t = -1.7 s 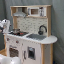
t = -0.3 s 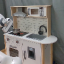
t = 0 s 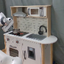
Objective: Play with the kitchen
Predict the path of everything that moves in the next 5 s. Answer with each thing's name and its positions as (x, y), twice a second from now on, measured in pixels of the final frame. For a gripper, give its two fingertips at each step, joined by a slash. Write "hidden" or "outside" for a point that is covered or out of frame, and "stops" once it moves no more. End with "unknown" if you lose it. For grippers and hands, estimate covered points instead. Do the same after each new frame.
gripper: (13, 27)/(9, 31) (14, 27)/(11, 31) (15, 28)/(11, 31) (14, 28)/(11, 31) (15, 28)/(11, 31) (15, 29)/(11, 31) (15, 31)/(11, 33) (15, 28)/(11, 30) (13, 25)/(9, 28) (11, 24)/(7, 27) (9, 23)/(5, 27)

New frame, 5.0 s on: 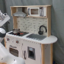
gripper: (9, 23)/(5, 27) (7, 23)/(3, 27) (5, 23)/(2, 28) (4, 25)/(1, 29) (1, 27)/outside (0, 30)/outside (0, 32)/outside (1, 33)/(0, 38) (2, 34)/(2, 39) (3, 35)/(3, 40) (3, 36)/(4, 41)

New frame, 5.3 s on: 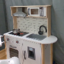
gripper: (4, 37)/(5, 41) (4, 38)/(5, 42) (4, 38)/(6, 42) (3, 39)/(6, 42) (3, 39)/(6, 42) (3, 39)/(7, 42) (4, 39)/(8, 42) (5, 40)/(9, 42) (6, 41)/(10, 43) (8, 43)/(12, 45) (11, 45)/(15, 47)

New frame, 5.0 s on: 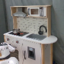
gripper: (11, 45)/(15, 47) (11, 45)/(15, 49) (11, 45)/(15, 49) (11, 45)/(14, 50) (11, 45)/(13, 50) (11, 45)/(13, 50) (12, 45)/(14, 50) (13, 45)/(14, 51) (14, 45)/(14, 51) (15, 45)/(14, 50) (14, 43)/(14, 49)

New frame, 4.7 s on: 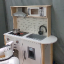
gripper: (15, 45)/(14, 50) (14, 43)/(14, 49) (13, 43)/(13, 49) (12, 43)/(13, 49) (12, 42)/(14, 48) (13, 42)/(15, 47) (13, 42)/(16, 47) (14, 43)/(17, 47) (14, 43)/(18, 47) (14, 42)/(18, 46) (14, 41)/(18, 44)

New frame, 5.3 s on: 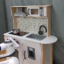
gripper: (15, 40)/(19, 43) (15, 39)/(18, 43) (14, 40)/(18, 44) (13, 41)/(17, 45) (10, 41)/(14, 45) (8, 40)/(12, 43) (8, 37)/(12, 40) (6, 31)/(10, 34) (8, 28)/(12, 31) (8, 27)/(12, 31) (8, 26)/(11, 30)

